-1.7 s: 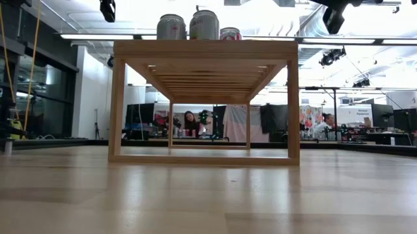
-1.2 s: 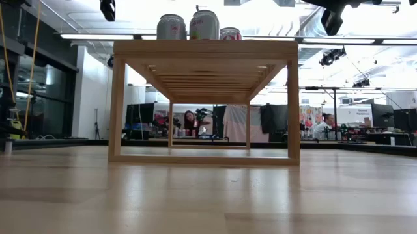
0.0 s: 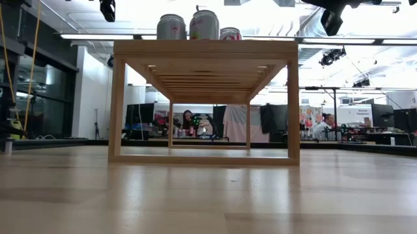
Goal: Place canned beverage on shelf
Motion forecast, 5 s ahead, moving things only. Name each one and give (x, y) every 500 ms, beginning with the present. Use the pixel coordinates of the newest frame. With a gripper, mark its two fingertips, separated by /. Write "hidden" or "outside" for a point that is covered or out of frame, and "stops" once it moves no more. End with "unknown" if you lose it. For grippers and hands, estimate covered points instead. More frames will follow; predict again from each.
robot's left gripper: outside outside outside outside outside (115, 18)/(115, 18) (117, 27)/(117, 27) (117, 27)/(117, 27) (110, 44)/(110, 44) (110, 54)/(110, 53) (111, 57)/(111, 57)
robot's right gripper: outside outside outside outside outside outside (301, 1)/(301, 1) (302, 2)/(302, 2) (302, 3)/(302, 3) (303, 7)/(303, 7) (303, 8)/(303, 8)

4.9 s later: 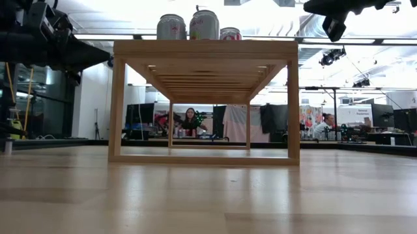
robot's left gripper: (111, 57)/(111, 57) (111, 58)/(111, 58) (111, 58)/(111, 58) (96, 51)/(96, 51) stops
robot's right gripper: (303, 8)/(303, 8) (303, 8)/(303, 8) (303, 8)/(303, 8) (303, 8)/(303, 8) (304, 7)/(304, 7) (323, 1)/(323, 1) (316, 23)/(316, 23) (316, 45)/(316, 45) (317, 65)/(317, 65) (325, 96)/(325, 96) (325, 96)/(325, 96)

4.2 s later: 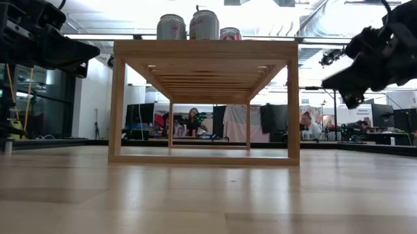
robot's right gripper: (321, 83)/(321, 83) (325, 96)/(325, 96) (326, 96)/(326, 96) (326, 70)/(326, 70) (328, 52)/(328, 52) (328, 55)/(328, 55) stops

